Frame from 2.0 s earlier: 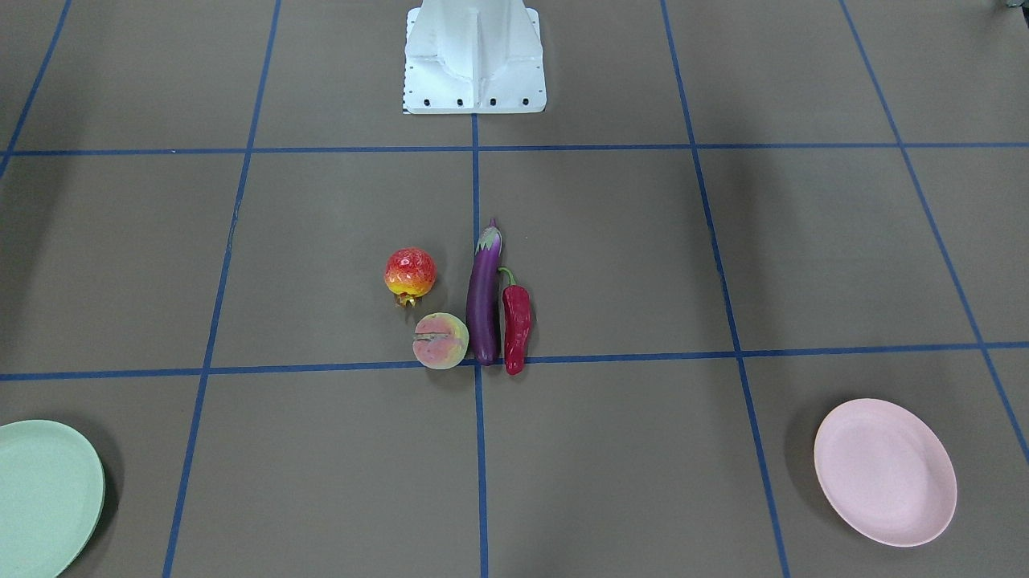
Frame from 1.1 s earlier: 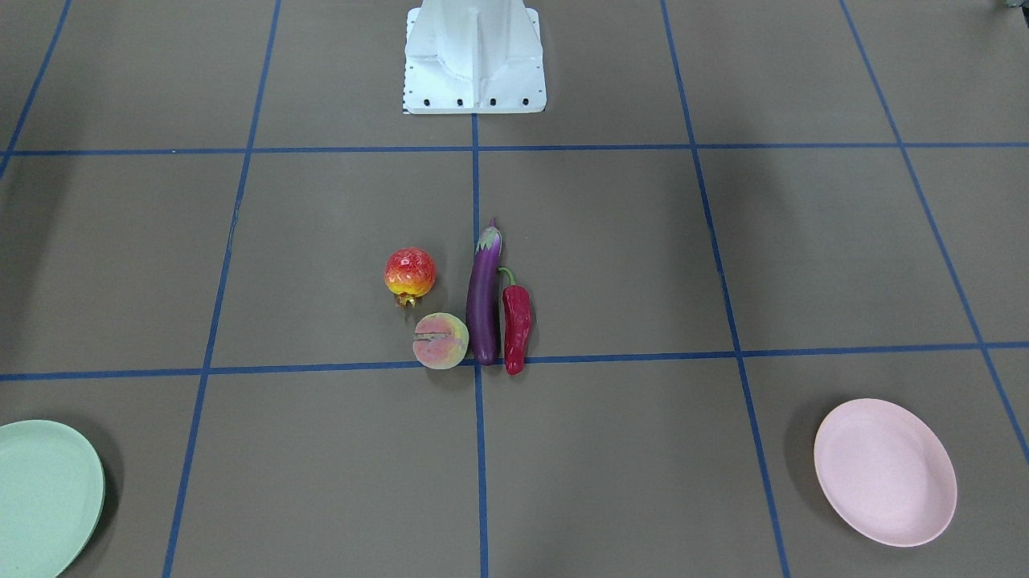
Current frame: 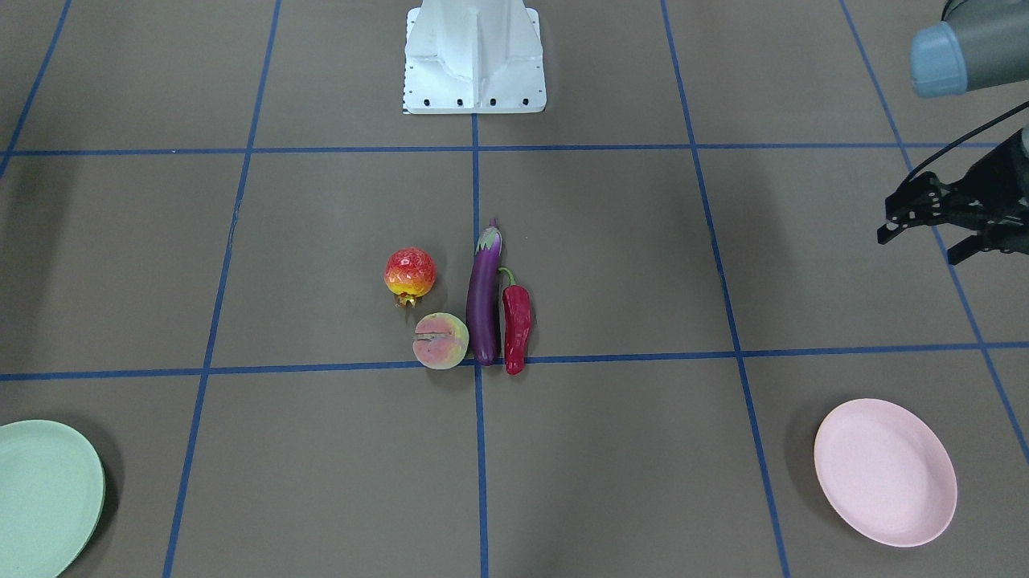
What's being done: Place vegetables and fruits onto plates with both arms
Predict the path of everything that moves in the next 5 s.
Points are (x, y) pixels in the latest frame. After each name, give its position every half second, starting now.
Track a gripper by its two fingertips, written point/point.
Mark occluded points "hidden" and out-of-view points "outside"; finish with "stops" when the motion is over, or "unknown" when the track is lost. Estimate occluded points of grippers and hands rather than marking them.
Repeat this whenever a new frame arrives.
red chili pepper: (516, 326) (516, 326) (516, 326) (516, 326) (516, 326) (517, 326) (519, 327) (538, 339) (588, 374) (646, 409) (761, 442)
robot's left gripper: (946, 259)/(881, 240) (784, 269)/(721, 261) (623, 301)/(562, 299) (560, 318)/(504, 318) (553, 332)/(503, 333) (544, 328)/(502, 328) (535, 322)/(501, 322) (534, 332)/(514, 332) (575, 365)/(554, 366) (647, 398)/(624, 401) (765, 430)/(742, 433)
robot's right gripper: outside outside outside outside outside outside outside (12, 277)/outside (172, 279)/(104, 281) (330, 277)/(268, 276) (414, 283)/(355, 280)

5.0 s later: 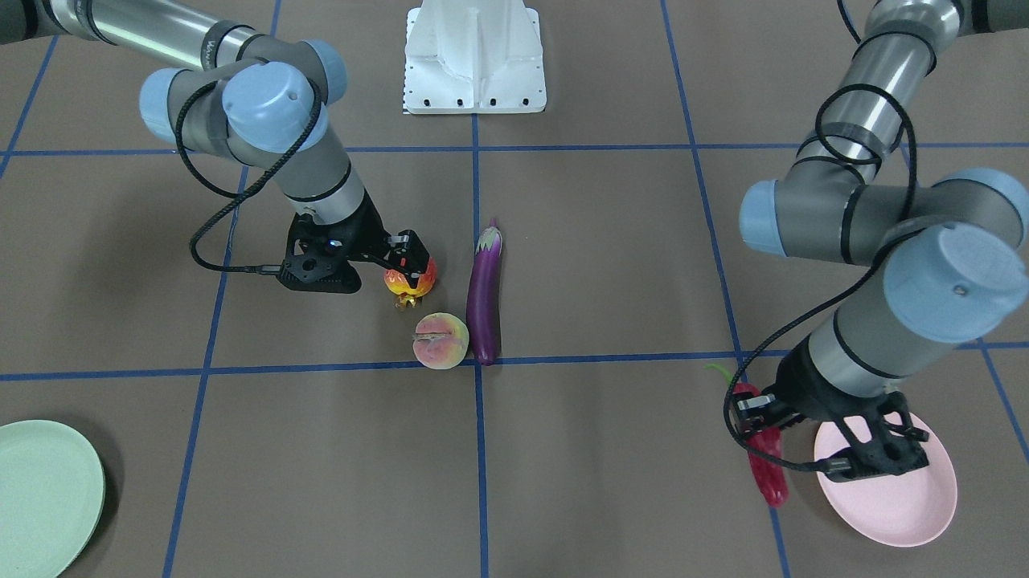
red chili pepper: (761, 442) (820, 455) (861, 464) (885, 471) (902, 475) (907, 476) stops
red-yellow pomegranate: (410, 275) (410, 275) (410, 275) (410, 275) (411, 276) (385, 290) (357, 304) (329, 319) (171, 384) (59, 442) (17, 481)
robot's left gripper: (764, 430)/(741, 433) (837, 444)/(812, 447) (863, 450)/(837, 453) (889, 457)/(863, 460) (907, 461)/(881, 464) (917, 470)/(892, 472) (923, 475)/(897, 477) (932, 481)/(884, 482) (885, 472)/(809, 474) (707, 418)/(639, 422) (581, 349)/(514, 342)
robot's right gripper: (414, 283)/(354, 280) (432, 281)/(374, 278) (432, 282)/(376, 279) (437, 280)/(381, 276) (441, 280)/(386, 276) (437, 283)/(392, 278) (418, 291)/(371, 285) (356, 323)/(305, 315) (202, 386)/(139, 382) (85, 444)/(14, 448) (41, 482)/outside

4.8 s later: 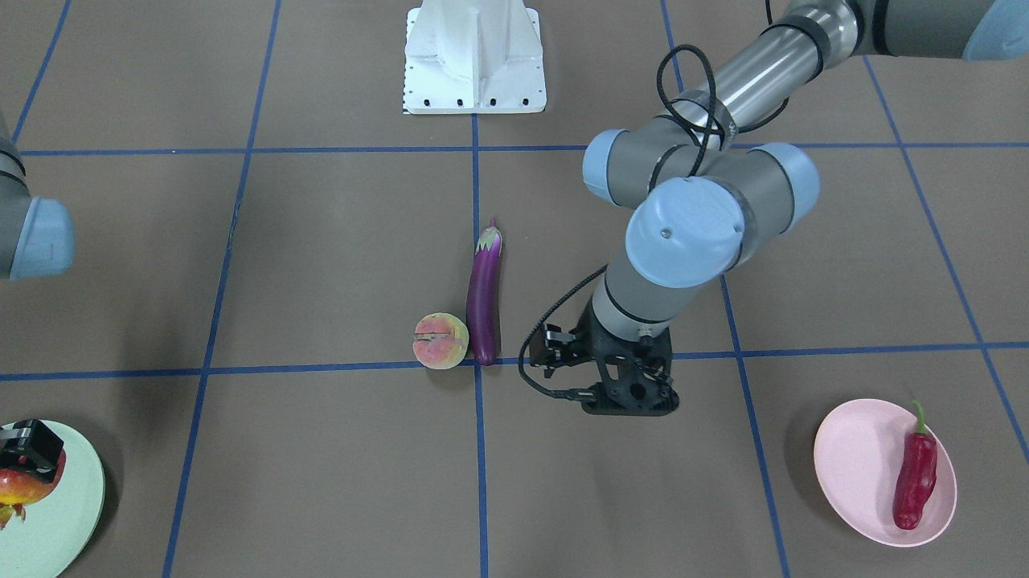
red-yellow pomegranate: (23, 474) (8, 492) (5, 507) (4, 520) (3, 534) (3, 549) (2, 564) stops
purple eggplant: (484, 295) (484, 295) (484, 295) (484, 295) (484, 295) (484, 295) (484, 295) (492, 303) (504, 314) (516, 325) (703, 400)
robot's left gripper: (616, 374)/(548, 371) (558, 323)/(494, 312) (557, 295)/(497, 282) (540, 272)/(483, 258) (517, 258)/(462, 244) (502, 272)/(448, 260) (511, 288)/(457, 277) (506, 292)/(459, 282) (490, 288)/(468, 285) (539, 319)/(515, 318) (710, 389)/(681, 389)
robot's right gripper: (53, 473)/outside (30, 493)/outside (45, 493)/outside (65, 487)/outside (71, 475)/outside (75, 450)/outside (77, 444)/outside (84, 439)/(8, 449) (99, 436)/(24, 443) (202, 406)/(134, 406) (358, 382)/(292, 376)

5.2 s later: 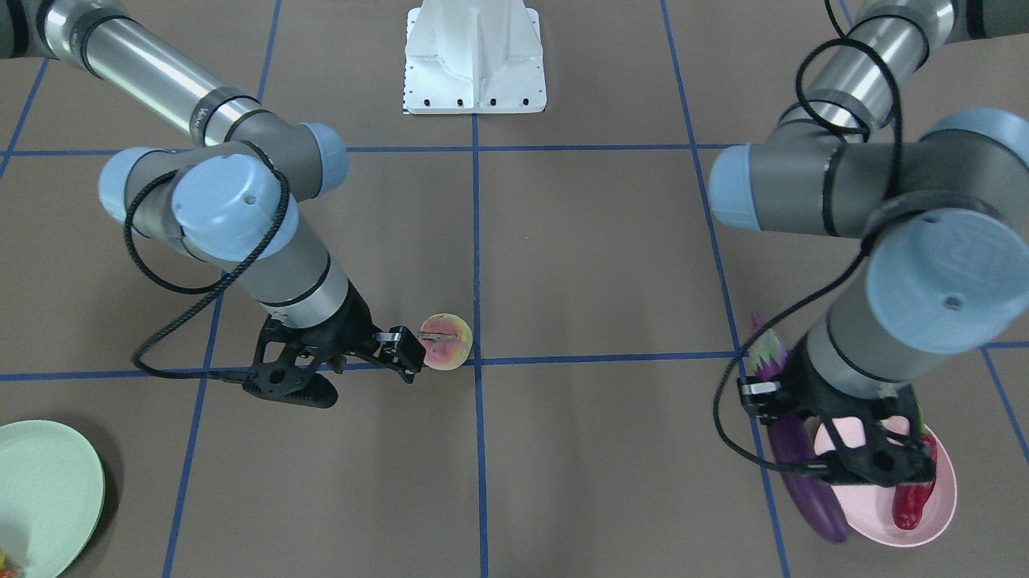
purple eggplant: (791, 435) (846, 452) (900, 469) (937, 479) (945, 480) (945, 480) (944, 482) (933, 483) (903, 483) (883, 481) (865, 478)
pink-green peach: (444, 340) (444, 340) (444, 340) (444, 340) (444, 340) (445, 341) (449, 341) (441, 350) (410, 375) (378, 395) (346, 413)
robot's left gripper: (786, 414)/(756, 415) (908, 458)/(875, 458) (925, 463)/(892, 464) (944, 467)/(910, 468) (950, 468)/(916, 469) (950, 468)/(916, 469) (950, 469)/(916, 470) (939, 477)/(907, 476) (904, 469)/(875, 467) (900, 466)/(870, 462) (930, 474)/(852, 456)
robot's right gripper: (403, 377)/(339, 369) (462, 364)/(401, 355) (475, 347)/(416, 339) (474, 342)/(416, 334) (472, 340)/(414, 332) (473, 338)/(416, 330) (471, 339)/(425, 333) (478, 340)/(428, 335) (447, 367)/(392, 360) (414, 389)/(358, 380) (351, 420)/(293, 409)

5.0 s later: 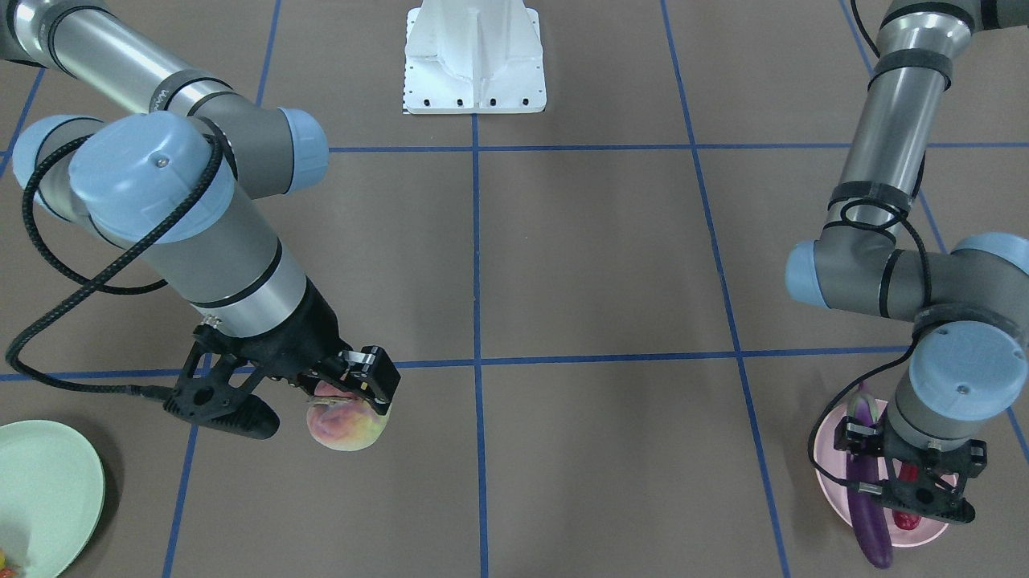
pink-green peach: (347, 413) (240, 429) (132, 445) (29, 461) (21, 464) (14, 467) (11, 466) (14, 460) (18, 454) stops
robot's left gripper: (930, 474)/(852, 456) (912, 460)/(830, 441) (877, 442)/(796, 428) (863, 437)/(783, 424) (855, 434)/(776, 422) (853, 432)/(775, 421) (852, 431)/(773, 419) (873, 404)/(795, 391) (971, 348)/(895, 327) outside/(986, 290) outside/(1021, 266)
robot's right gripper: (353, 419)/(295, 409) (204, 456)/(140, 455) (109, 450)/(41, 458) (59, 446)/outside (31, 445)/outside (33, 446)/outside (22, 446)/outside outside outside outside outside

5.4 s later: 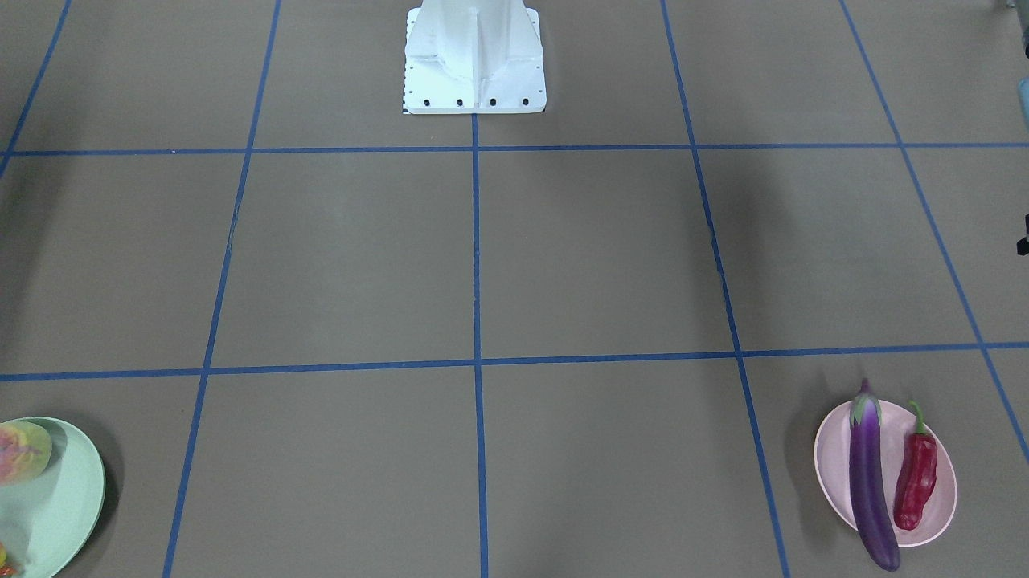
robot's left gripper: outside/(1018, 251) outside outside outside outside stops

